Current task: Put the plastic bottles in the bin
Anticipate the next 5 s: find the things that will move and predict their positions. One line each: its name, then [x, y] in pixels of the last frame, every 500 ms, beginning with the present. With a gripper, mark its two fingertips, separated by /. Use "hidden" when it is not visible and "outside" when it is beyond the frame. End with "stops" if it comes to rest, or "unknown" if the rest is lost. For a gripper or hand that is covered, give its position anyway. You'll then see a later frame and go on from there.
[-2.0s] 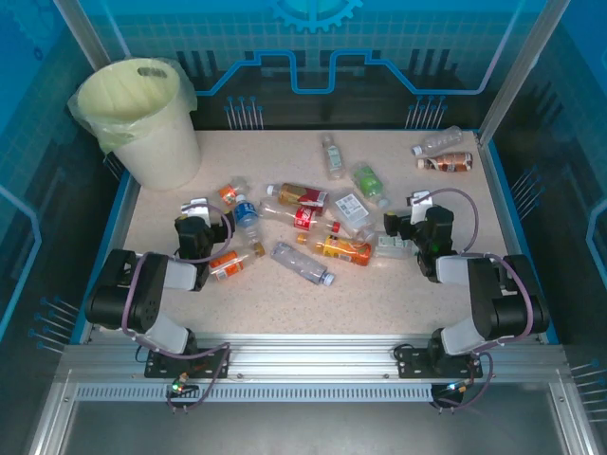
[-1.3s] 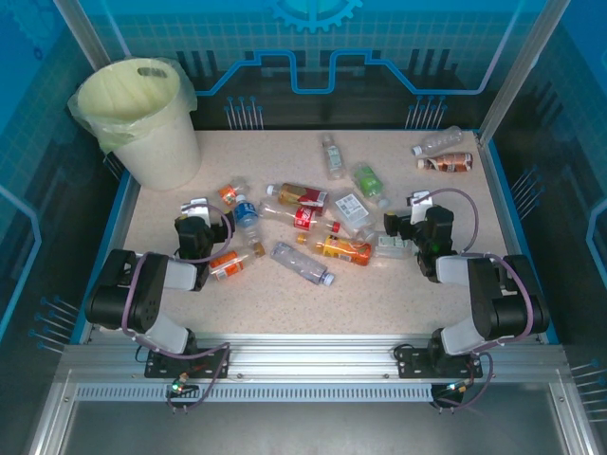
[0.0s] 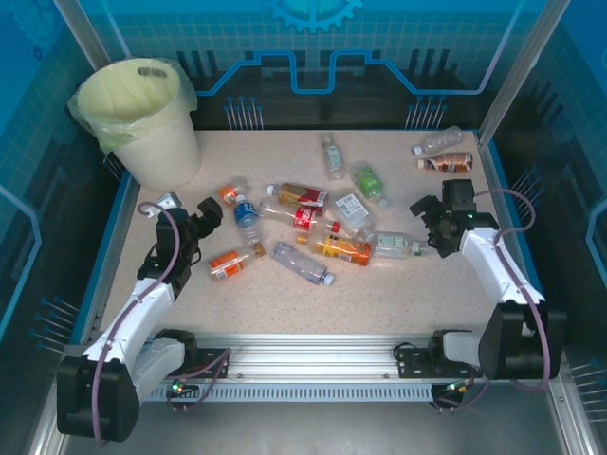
clear bottle with pale green label: [399, 246] [399, 246] [399, 248] [389, 241] [373, 224] [356, 208] [341, 194] [329, 183] [290, 156] [212, 106] [155, 68]
robot's left gripper: [183, 221]/[209, 203] [197, 224]/[223, 206] [209, 226]/[234, 210] [230, 216]/[255, 205] [258, 212]/[283, 209] [305, 201]/[325, 211] [323, 198]/[342, 218] [327, 198]/[336, 210] [290, 174]/[306, 180] [185, 100]/[206, 95] [127, 72]/[142, 62]
robot's right gripper: [418, 212]/[437, 241] [409, 232]/[416, 262] [413, 243]/[415, 264] [427, 247]/[428, 259] [420, 218]/[426, 230] [381, 180]/[390, 187] [343, 169]/[352, 173] [330, 167]/[340, 168] [326, 173]/[353, 166] [337, 174]/[370, 166] [343, 176]/[377, 173]

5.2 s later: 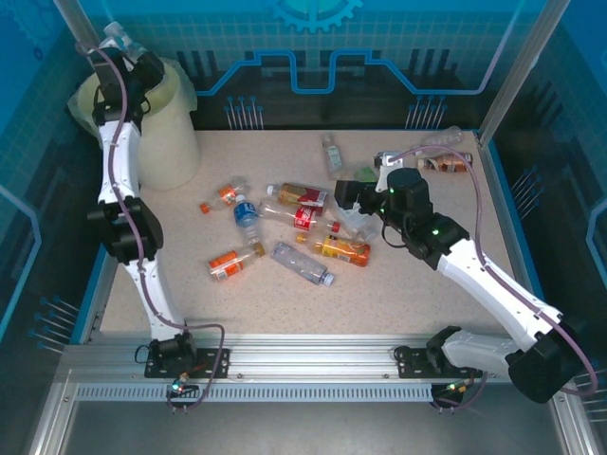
clear bottle with pale green label: [129, 50] [145, 66] hidden hidden hidden hidden hidden hidden hidden hidden hidden
orange juice bottle: [335, 247] [335, 247] [335, 247] [335, 247] [335, 247] [335, 247] [332, 246] [330, 246] [318, 234] [302, 223] [290, 220]
robot's left gripper: [138, 72]/[152, 61] [150, 85]/[164, 65] [140, 78]/[157, 52] [170, 101]/[197, 78] [209, 136]/[238, 114] [233, 170]/[264, 157] [229, 215]/[260, 202] [239, 231]/[267, 219] [261, 220]/[285, 216] [271, 211]/[291, 209] [282, 203]/[293, 201]
robot's right gripper: [341, 183]/[375, 182] [340, 182]/[374, 181] [347, 187]/[381, 188] [353, 220]/[388, 219] [340, 254]/[370, 242] [334, 268]/[359, 246] [337, 261]/[359, 240] [341, 262]/[353, 246] [331, 251]/[341, 239] [298, 238]/[308, 233] [285, 241]/[293, 237]

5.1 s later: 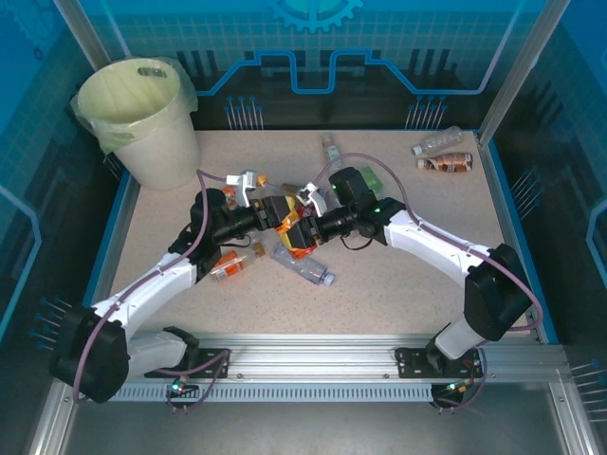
orange juice bottle: [287, 219] [276, 217] [250, 192] [208, 139] [159, 71] [132, 72] hidden hidden hidden hidden hidden
robot's left gripper: [283, 202]/[293, 200] [272, 203]/[283, 198] [245, 187]/[260, 182] [182, 122]/[203, 116] [126, 54]/[147, 46] [101, 54]/[121, 45] [94, 82]/[116, 74] [86, 98]/[113, 85] [112, 91]/[147, 74] [173, 101]/[202, 85] [221, 139]/[234, 119]
robot's right gripper: [284, 241]/[294, 237] [285, 239]/[304, 231] [309, 214]/[339, 206] [319, 197]/[353, 192] [333, 178]/[368, 179] [340, 179]/[374, 181] [333, 194]/[366, 195] [332, 199]/[365, 199] [349, 192]/[383, 195] [410, 173]/[435, 194] [453, 152]/[460, 182]

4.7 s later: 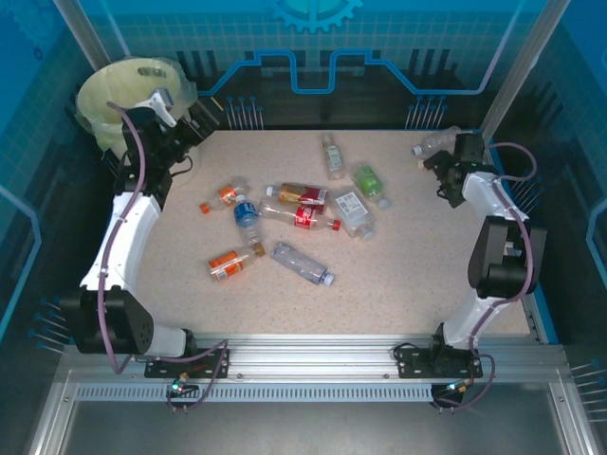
brown coffee bottle: [446, 163] [446, 163] [445, 165] [445, 171] [440, 182] [414, 193] [380, 185] [345, 176] [332, 177] [324, 180] [297, 176]
robot's left gripper: [196, 123]/[216, 105] [222, 158]/[236, 136] [217, 190]/[234, 163] [221, 192]/[238, 167] [235, 192]/[250, 170] [252, 201]/[272, 184] [292, 205]/[312, 196] [335, 197]/[349, 200] [342, 195]/[348, 197] [333, 192]/[342, 193] [306, 185]/[317, 184]
robot's right gripper: [431, 167]/[449, 194] [457, 149]/[459, 178] [455, 153]/[455, 179] [454, 166]/[455, 181] [452, 174]/[454, 189] [424, 176]/[433, 189] [379, 180]/[390, 186] [340, 157]/[351, 158] [323, 166]/[334, 166] [321, 167]/[341, 169] [335, 158]/[363, 163]

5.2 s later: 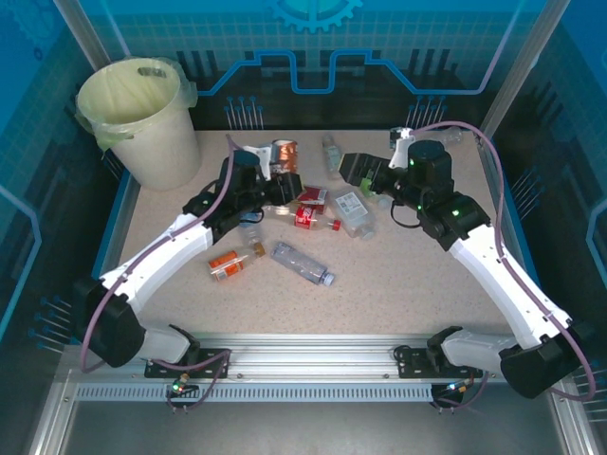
brown coffee bottle: [284, 173] [210, 144] hidden hidden hidden hidden [145, 82] [158, 87] [170, 89] hidden hidden
white bin with green liner: [139, 122] [139, 122] [138, 121] [137, 119] [137, 119] [138, 120] [140, 122] [149, 130] [156, 135] stops
robot's left gripper: [287, 182]/[299, 181] [208, 155]/[225, 152] [135, 114]/[153, 107] [139, 108]/[154, 102] [126, 110]/[141, 104] [109, 68]/[126, 61] [137, 96]/[151, 90] [161, 106]/[176, 99] [173, 109]/[193, 97] [166, 107]/[194, 91] [173, 146]/[198, 131]
robot's right gripper: [344, 160]/[373, 166] [357, 169]/[388, 177] [364, 166]/[396, 177] [370, 170]/[402, 182] [381, 171]/[412, 186] [381, 174]/[411, 189] [380, 176]/[410, 191] [376, 180]/[406, 195] [374, 182]/[405, 196] [366, 196]/[400, 201] [352, 224]/[382, 215]

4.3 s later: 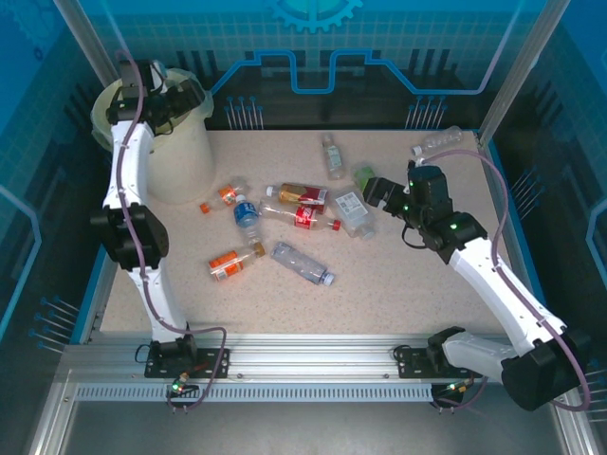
wide clear bottle with white label: [352, 211] [352, 211] [353, 211] [353, 204] [353, 196] [343, 196] [327, 201] [315, 200] [305, 199] [221, 146] [144, 89]
robot's left gripper: [172, 109]/[197, 94] [158, 118]/[186, 102] [194, 186]/[217, 173] [214, 200]/[234, 187] [259, 200]/[280, 192] [292, 196]/[311, 191] [299, 191]/[318, 185] [304, 191]/[315, 187] [294, 191]/[306, 187] [203, 143]/[220, 137] [115, 80]/[139, 71]
robot's right gripper: [372, 186]/[403, 198] [355, 215]/[386, 211] [350, 229]/[378, 215] [349, 229]/[374, 215] [355, 223]/[377, 210] [339, 217]/[361, 203] [320, 227]/[340, 211] [313, 224]/[332, 207] [310, 221]/[335, 199] [326, 195]/[358, 177] [336, 194]/[370, 177]

